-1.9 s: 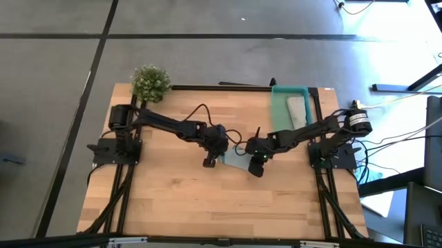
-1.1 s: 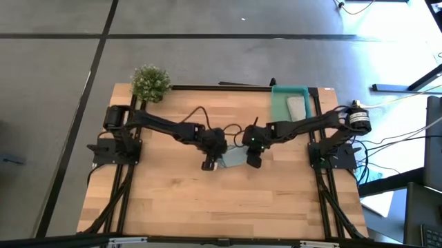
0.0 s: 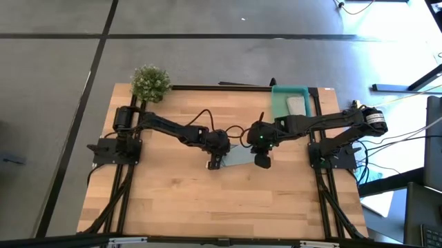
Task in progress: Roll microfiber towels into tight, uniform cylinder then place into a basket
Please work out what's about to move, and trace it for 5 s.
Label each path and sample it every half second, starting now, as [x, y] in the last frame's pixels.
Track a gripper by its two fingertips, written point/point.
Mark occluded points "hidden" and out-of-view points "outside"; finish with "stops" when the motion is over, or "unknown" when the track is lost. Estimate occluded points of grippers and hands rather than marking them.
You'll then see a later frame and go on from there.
robot's left gripper: [226, 155]/[226, 155] [226, 154]/[226, 154] [226, 154]/[226, 154] [226, 154]/[226, 154] [226, 154]/[226, 154] [226, 154]/[226, 154] [228, 151]/[228, 151] [222, 148]/[222, 148] [220, 149]/[220, 149] [217, 150]/[217, 150] [212, 156]/[212, 156]
robot's right gripper: [251, 153]/[251, 151] [251, 153]/[251, 151] [251, 153]/[251, 151] [248, 152]/[248, 150] [246, 152]/[246, 150] [246, 154]/[246, 150] [248, 165]/[246, 157] [250, 168]/[248, 160] [251, 163]/[249, 157] [249, 165]/[249, 165] [245, 164]/[245, 164]

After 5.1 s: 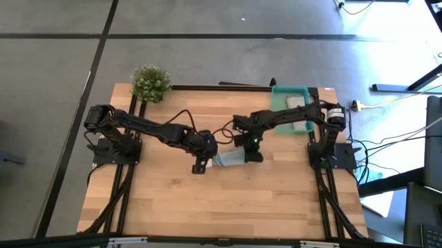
robot's left gripper: [212, 157]/[212, 157] [225, 160]/[225, 160] [226, 149]/[226, 149] [224, 153]/[224, 153] [223, 159]/[223, 159] [223, 160]/[223, 160] [226, 156]/[226, 156] [227, 158]/[227, 158] [227, 143]/[227, 143] [228, 138]/[228, 138] [227, 150]/[227, 150]
robot's right gripper: [245, 163]/[245, 163] [244, 159]/[244, 159] [244, 159]/[244, 159] [244, 159]/[244, 158] [243, 154]/[243, 154] stops

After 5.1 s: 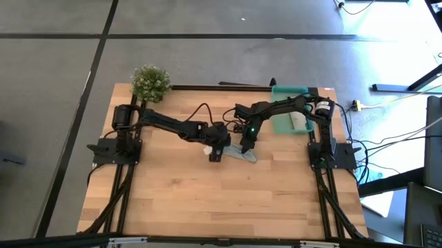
robot's right gripper: [243, 153]/[243, 153] [243, 153]/[243, 153] [243, 150]/[244, 149] [243, 147]/[243, 146] [242, 142]/[243, 139] [251, 143]/[251, 138] [251, 156]/[251, 150] [248, 155]/[248, 149] [248, 154]/[248, 148] [244, 153]/[244, 147] [240, 156]/[240, 142]

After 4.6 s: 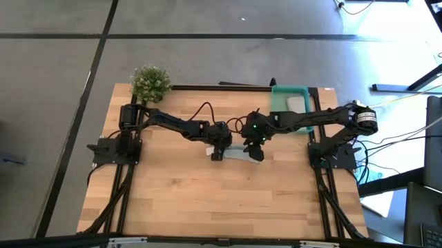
robot's right gripper: [244, 153]/[244, 146] [239, 157]/[239, 142] [235, 158]/[235, 144] [236, 160]/[236, 145] [237, 160]/[236, 146] [239, 157]/[239, 148] [238, 156]/[238, 154] stops

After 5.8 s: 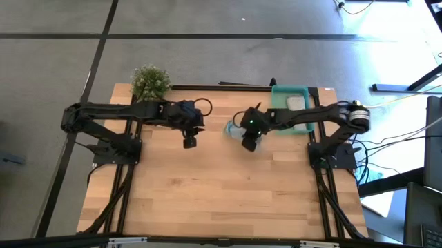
light blue microfiber towel: [243, 134] [265, 118] [283, 106] [284, 112] stops
robot's left gripper: [205, 126]/[205, 130] [205, 126]/[205, 129] [207, 124]/[207, 128] [209, 123]/[209, 127] [209, 123]/[209, 127] [209, 123]/[209, 127] [208, 121]/[209, 124] [195, 112]/[195, 112] [184, 119]/[184, 119] [175, 126]/[175, 126] [176, 132]/[176, 132]
robot's right gripper: [242, 138]/[243, 136] [272, 109]/[275, 108] [288, 100]/[290, 100] [283, 112]/[285, 112] [279, 113]/[284, 112] [277, 113]/[286, 110] [280, 100]/[284, 98] [261, 94]/[261, 94] [258, 126]/[258, 126] [269, 134]/[269, 134] [270, 140]/[270, 140]

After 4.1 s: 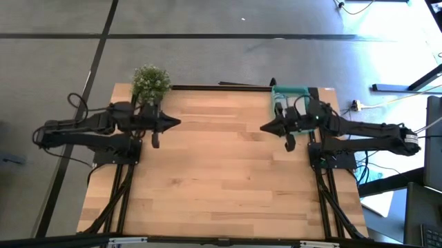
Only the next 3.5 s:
robot's left gripper: [182, 120]/[182, 120] [175, 127]/[175, 127] [176, 133]/[176, 133] stops
robot's right gripper: [260, 128]/[259, 128] [270, 137]/[270, 137] stops

